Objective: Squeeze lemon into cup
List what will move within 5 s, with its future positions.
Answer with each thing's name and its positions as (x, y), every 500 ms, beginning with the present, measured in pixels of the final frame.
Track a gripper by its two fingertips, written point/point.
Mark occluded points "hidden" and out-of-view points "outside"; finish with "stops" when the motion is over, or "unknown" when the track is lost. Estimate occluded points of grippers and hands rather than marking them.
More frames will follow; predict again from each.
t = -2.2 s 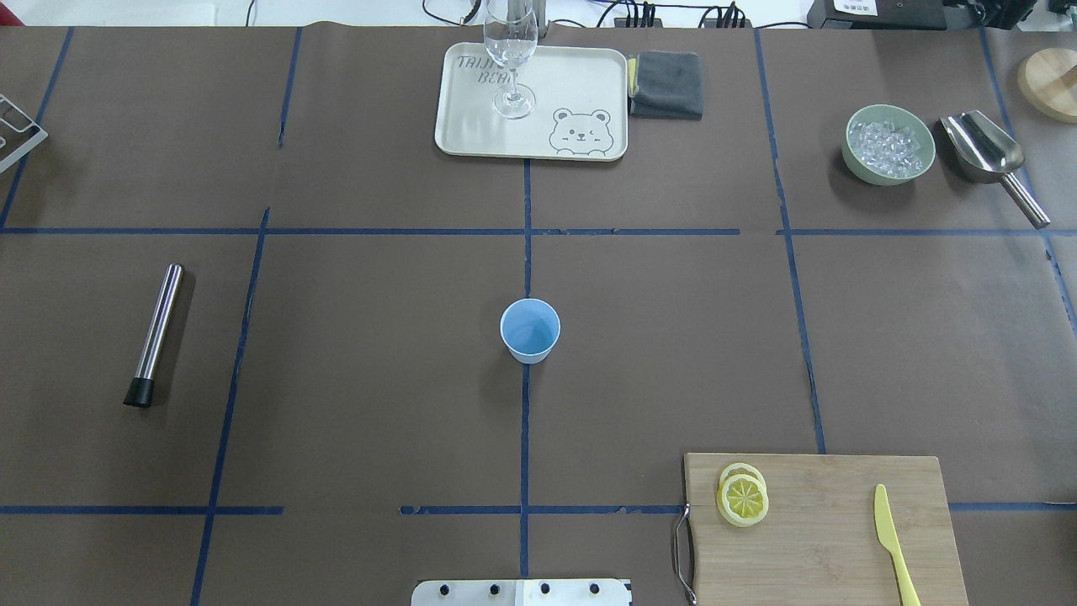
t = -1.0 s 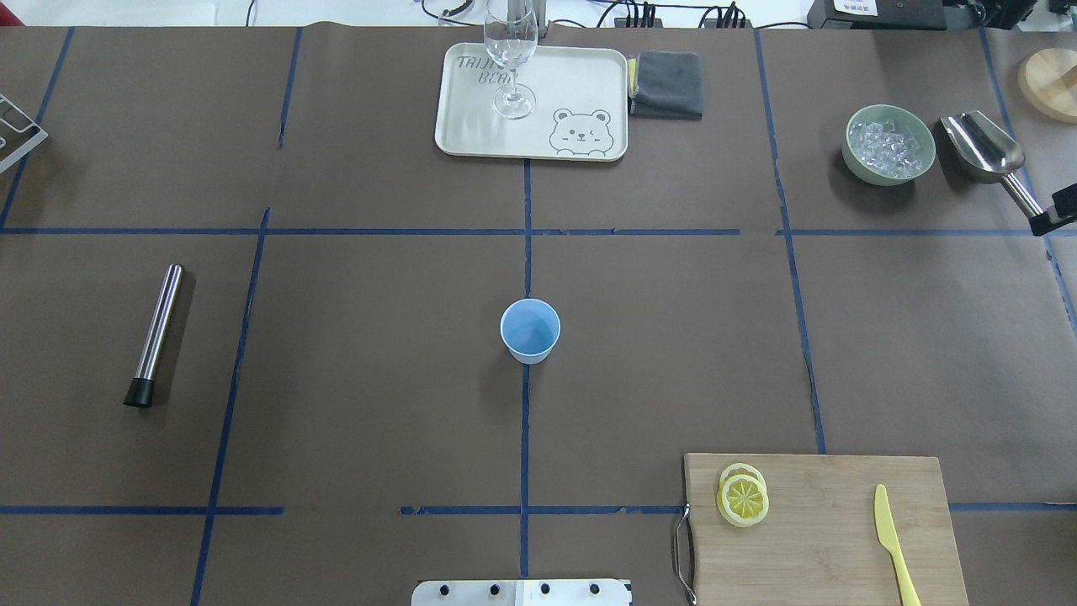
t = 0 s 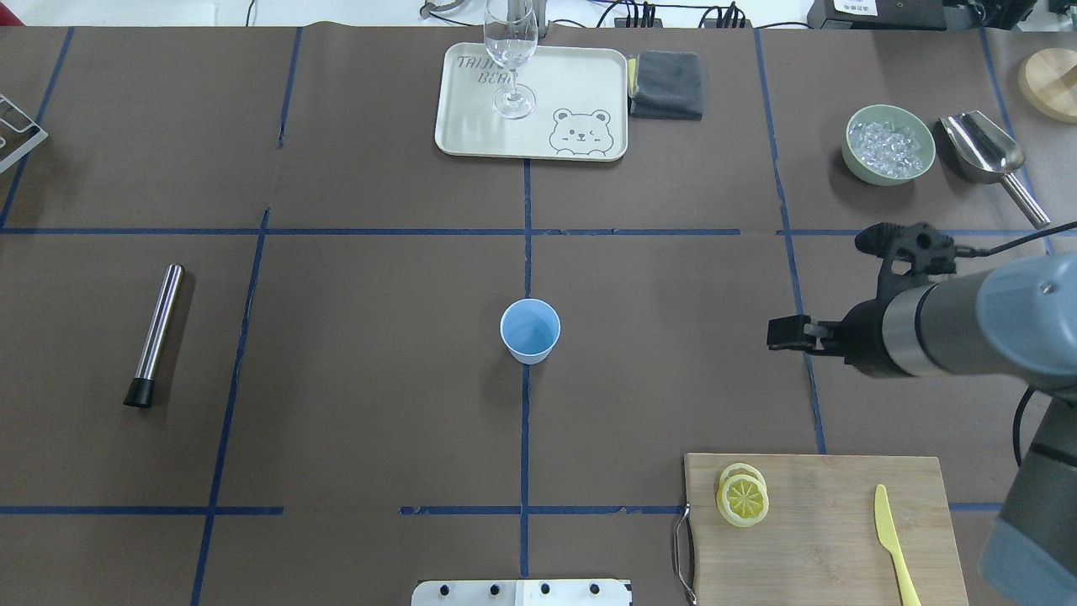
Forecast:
robot's right gripper: (777, 339)/(846, 352) (723, 416)/(791, 428) (704, 461)/(773, 470) (708, 479)/(776, 485) (708, 485)/(774, 491) (707, 486)/(772, 492) (711, 486)/(776, 492) (714, 487)/(775, 493) (718, 487)/(768, 492) stops

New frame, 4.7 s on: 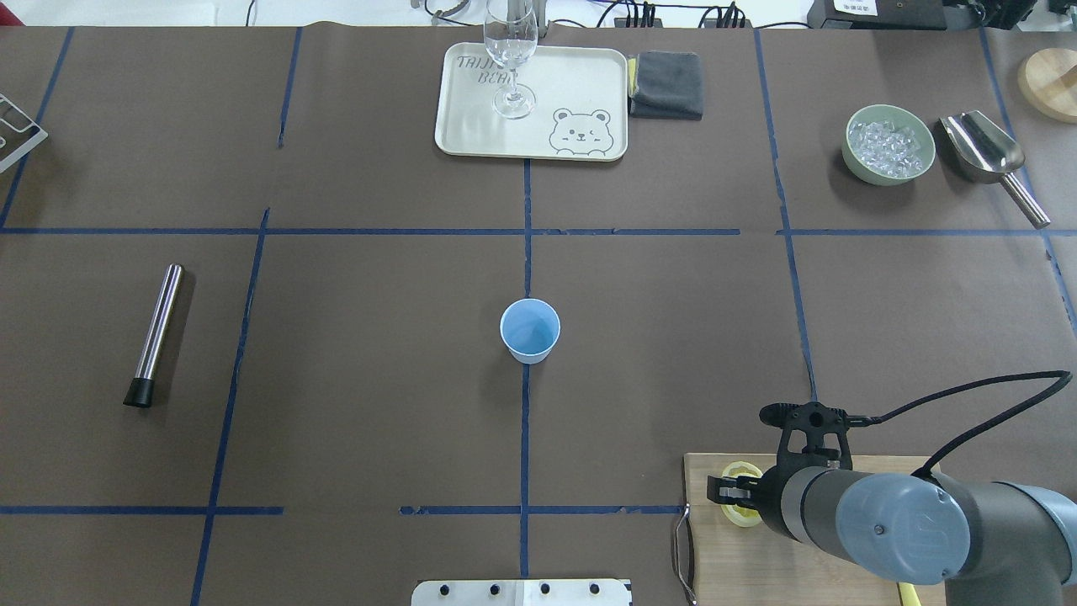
lemon slice: (742, 493) (744, 490) (747, 482) (753, 464) (753, 435) (670, 395) (582, 332) (530, 295) (527, 299) (525, 311) (527, 321)
robot's right gripper: (720, 485)/(765, 490) (721, 485)/(767, 489) (723, 479)/(767, 484) (728, 459)/(772, 466) (725, 420)/(772, 431) (640, 380)/(690, 392) (561, 321)/(608, 331) (510, 284)/(553, 293) (508, 286)/(551, 296) (505, 301)/(548, 310) (505, 307)/(551, 316)

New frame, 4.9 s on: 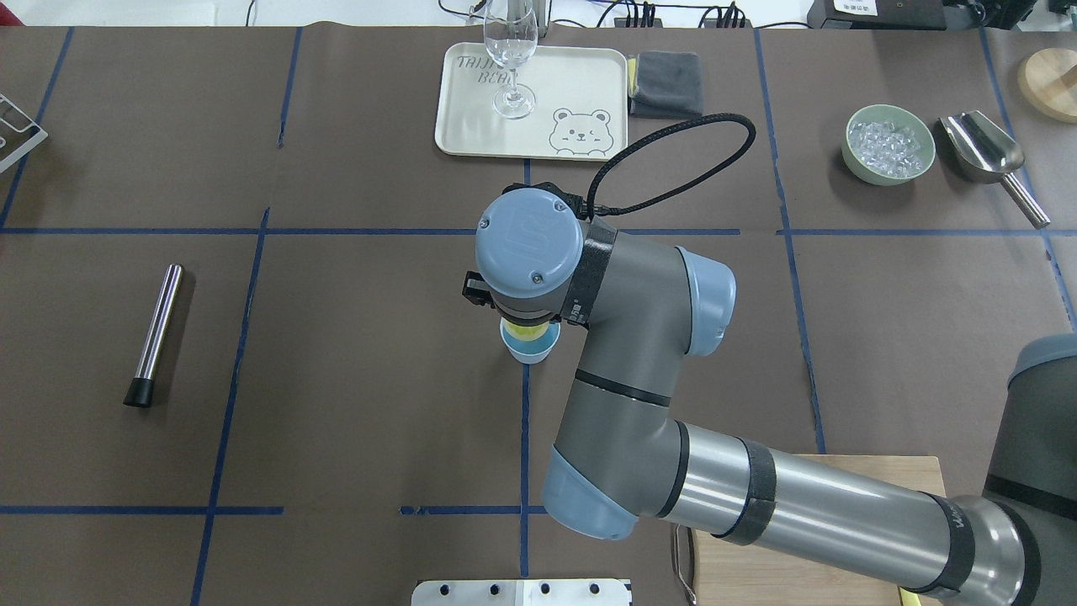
robot's left gripper: outside outside outside outside outside/(34, 202) (49, 261)/(113, 272) (99, 291)/(159, 303) (116, 299)/(174, 310) (132, 305)/(188, 316) (128, 312)/(185, 323) (129, 315)/(181, 325)
robot's right gripper: (505, 306)/(551, 315) (501, 308)/(554, 319) (504, 310)/(568, 322) (573, 273)/(645, 282) (705, 211)/(777, 211) (842, 169)/(912, 166) (933, 147)/(1000, 148) (949, 142)/(1016, 144) (954, 136)/(1021, 139) stops

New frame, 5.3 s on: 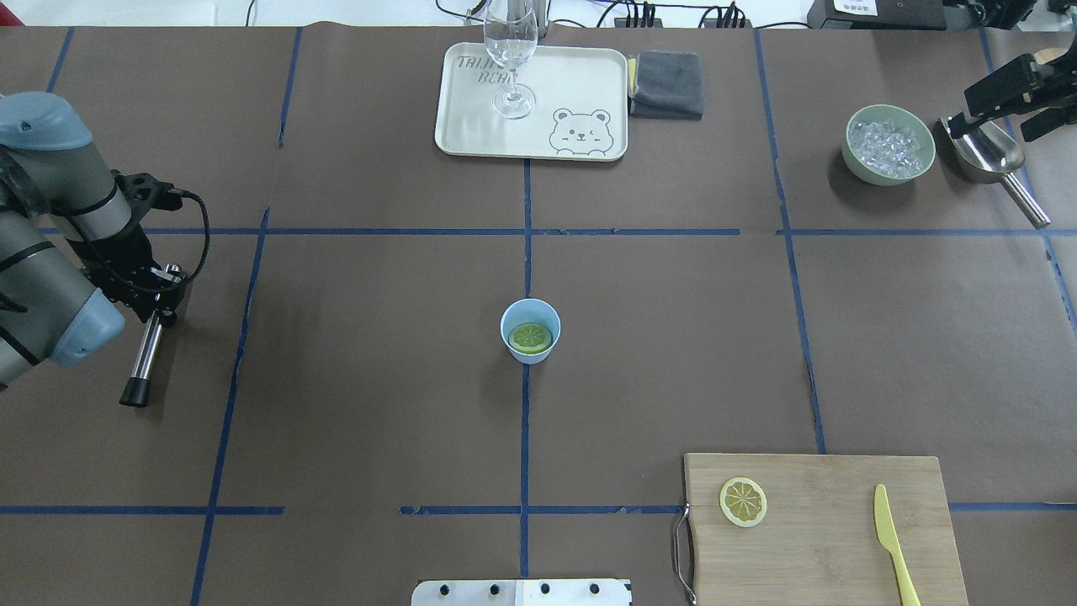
steel muddler with black tip: (151, 335) (148, 320) (134, 236) (153, 130) (205, 117) (279, 103) (337, 72) (374, 63) (413, 106) (452, 176) (498, 229)
robot's left gripper: (143, 318)/(176, 324) (151, 305)/(168, 308) (134, 230)/(153, 234) (148, 107)/(171, 112) (187, 53)/(212, 59) (272, 81)/(296, 89) (326, 44)/(348, 50) (358, 23)/(381, 30) (405, 89)/(430, 98) (448, 180)/(472, 190) (499, 218)/(521, 229)
robot's right gripper: (954, 132)/(1021, 134) (953, 131)/(1021, 133) (951, 129)/(1019, 131) (942, 136)/(1009, 137) (938, 146)/(1004, 147) (942, 154)/(1008, 156) (957, 167)/(1024, 170) (1032, 186)/outside outside outside outside

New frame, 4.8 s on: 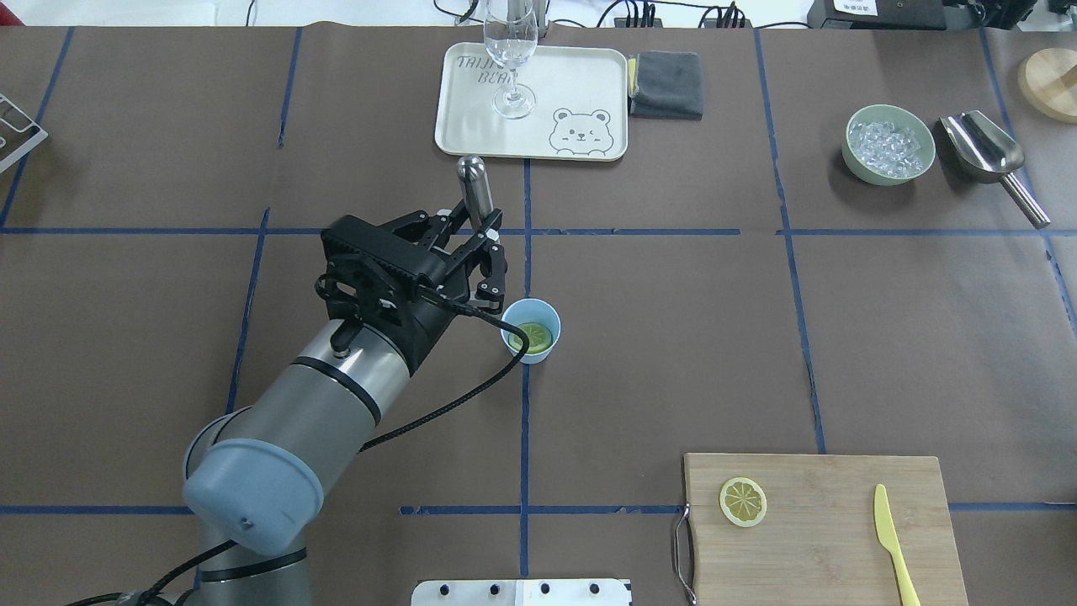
steel muddler with black tip: (481, 215) (518, 248) (525, 270) (529, 284) (530, 296) (532, 301) (532, 304) (532, 307) (533, 303) (532, 281) (488, 208)
robot's left gripper: (481, 208)/(504, 219) (509, 233)/(531, 244) (518, 259)/(539, 269) (522, 271)/(542, 282) (524, 284)/(543, 295) (526, 292)/(545, 303) (524, 296)/(543, 306) (525, 300)/(543, 311) (531, 289)/(550, 300) (527, 249)/(548, 261) (486, 171)/(507, 185)

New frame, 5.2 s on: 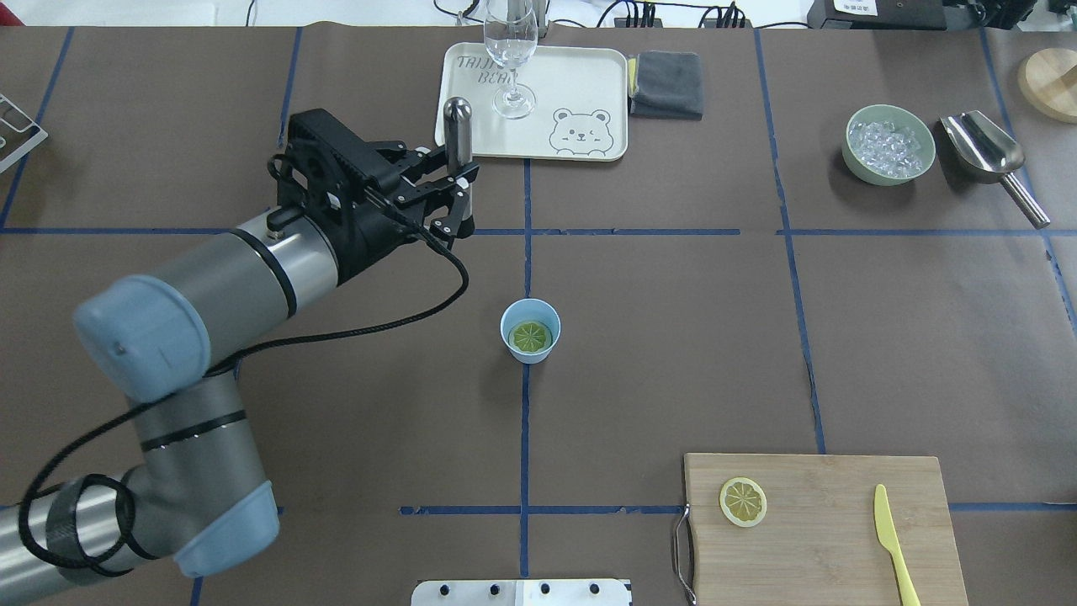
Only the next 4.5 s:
steel muddler with black tip: (459, 168) (426, 179) (337, 234) (244, 250) (188, 275) (161, 306) (139, 339) (126, 353) (124, 345) (123, 343)
robot's left gripper: (455, 154)/(474, 169) (411, 183)/(430, 195) (338, 217)/(359, 227) (220, 229)/(243, 234) (168, 268)/(193, 270) (155, 286)/(178, 290) (137, 329)/(158, 333) (125, 337)/(145, 339) (120, 328)/(140, 330) (120, 328)/(140, 330)

